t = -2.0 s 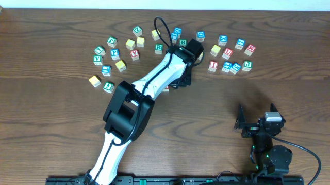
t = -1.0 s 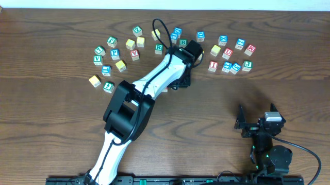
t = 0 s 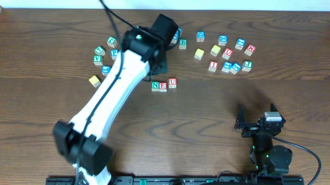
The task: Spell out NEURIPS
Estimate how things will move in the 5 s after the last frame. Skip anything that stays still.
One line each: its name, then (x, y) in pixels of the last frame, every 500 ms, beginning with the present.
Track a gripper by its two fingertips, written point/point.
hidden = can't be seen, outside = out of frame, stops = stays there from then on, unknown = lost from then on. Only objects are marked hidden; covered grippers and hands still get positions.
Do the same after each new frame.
left gripper: (150, 71)/(161, 71) (151, 81)/(163, 80) (152, 90)/(164, 89) (153, 91)/(164, 90) (154, 91)/(165, 90) (153, 90)/(164, 88) (153, 89)/(164, 88) (151, 89)/(163, 88) (156, 91)/(167, 90) (159, 93)/(170, 93) (161, 93)/(172, 92)

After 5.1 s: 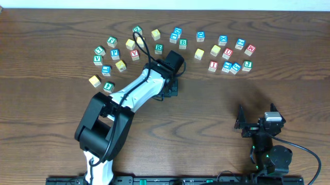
left gripper: (161, 92)/(172, 92) (159, 90)/(170, 90) (159, 89)/(170, 88) (159, 88)/(170, 87) (159, 87)/(170, 87) (163, 89)/(174, 89) (167, 91)/(178, 91) (167, 89)/(178, 89) (168, 88)/(179, 89) (169, 86)/(181, 87) (170, 86)/(181, 87)

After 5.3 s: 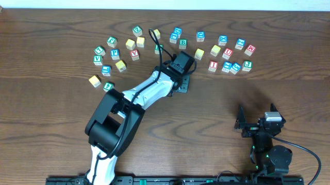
left gripper: (171, 86)/(181, 87) (170, 84)/(180, 85) (170, 82)/(180, 83) (170, 81)/(180, 81) (169, 79)/(180, 80) (164, 74)/(175, 75) (160, 70)/(171, 71) (160, 71)/(171, 71) (161, 73)/(172, 73) stops

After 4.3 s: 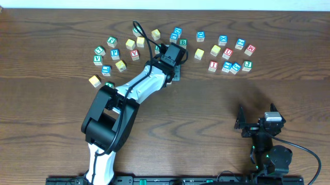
left gripper: (162, 74)/(174, 75) (162, 75)/(173, 75) (162, 75)/(173, 76) (162, 75)/(173, 76) (152, 65)/(164, 65) (127, 58)/(140, 57) (119, 60)/(133, 59) (119, 63)/(133, 62) (120, 62)/(134, 62) (121, 59)/(135, 59) (118, 53)/(132, 52)

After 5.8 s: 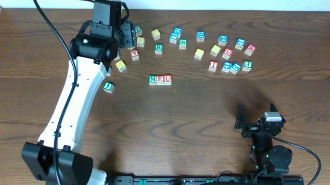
left gripper: (113, 44)/(127, 42) (112, 42)/(126, 40) (122, 41)/(136, 39) (139, 44)/(152, 43) (151, 50)/(163, 49) (151, 53)/(163, 53) (152, 54)/(163, 54) (155, 51)/(166, 52) stops

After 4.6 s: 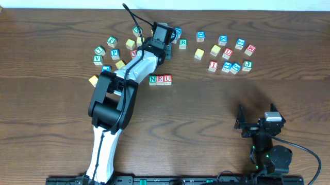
left gripper: (154, 50)/(165, 51) (154, 50)/(165, 51) (156, 51)/(164, 52) (159, 52)/(167, 53) (165, 57)/(173, 58) (173, 68)/(182, 69) (176, 74)/(184, 75) (175, 77)/(183, 78) (174, 79)/(182, 80) (173, 80)/(181, 81) (174, 74)/(184, 75)

